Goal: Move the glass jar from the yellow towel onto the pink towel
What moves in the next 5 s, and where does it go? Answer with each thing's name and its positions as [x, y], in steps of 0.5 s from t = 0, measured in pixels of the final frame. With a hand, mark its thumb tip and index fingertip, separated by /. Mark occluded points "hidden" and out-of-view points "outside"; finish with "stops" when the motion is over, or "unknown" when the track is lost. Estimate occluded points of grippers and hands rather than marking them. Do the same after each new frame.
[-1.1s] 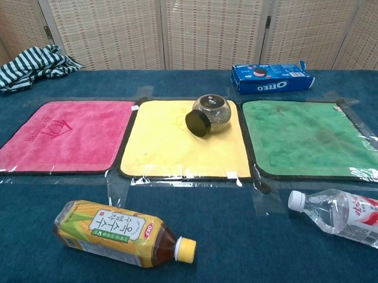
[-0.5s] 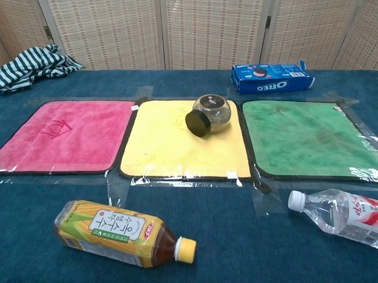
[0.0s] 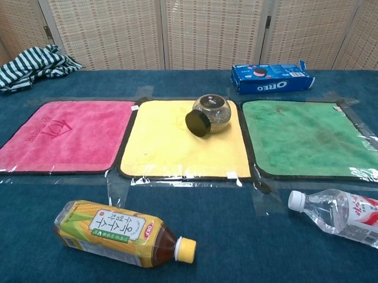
glass jar with black lid: [209, 115] [209, 115] [209, 115] [206, 116] [201, 117] [172, 124] [153, 128] [146, 129] stops
right robot hand: outside [344, 82]/[313, 43] [287, 95]/[257, 56] [250, 103]/[221, 66] [227, 107]/[198, 73] [196, 118]/[168, 87] [182, 122]/[152, 88] [190, 115]/[157, 74] [257, 87]/[220, 34] [369, 71]/[331, 1] outside
left robot hand: outside outside outside outside outside outside outside outside outside [41, 68]/[90, 59] [130, 78]/[169, 77]

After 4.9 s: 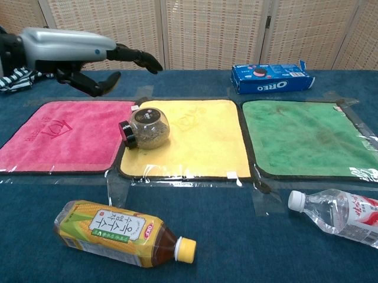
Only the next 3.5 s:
glass jar with black lid: [146, 129] [146, 129] [146, 129] [135, 128] [108, 125] [81, 121] stops
left robot hand: [119, 73]/[161, 70] [173, 98]/[200, 104] [175, 116]/[190, 125] [156, 121]/[161, 135] [129, 117]/[127, 132] [98, 114]/[96, 129] [100, 88]/[112, 101] [14, 34]/[43, 44]

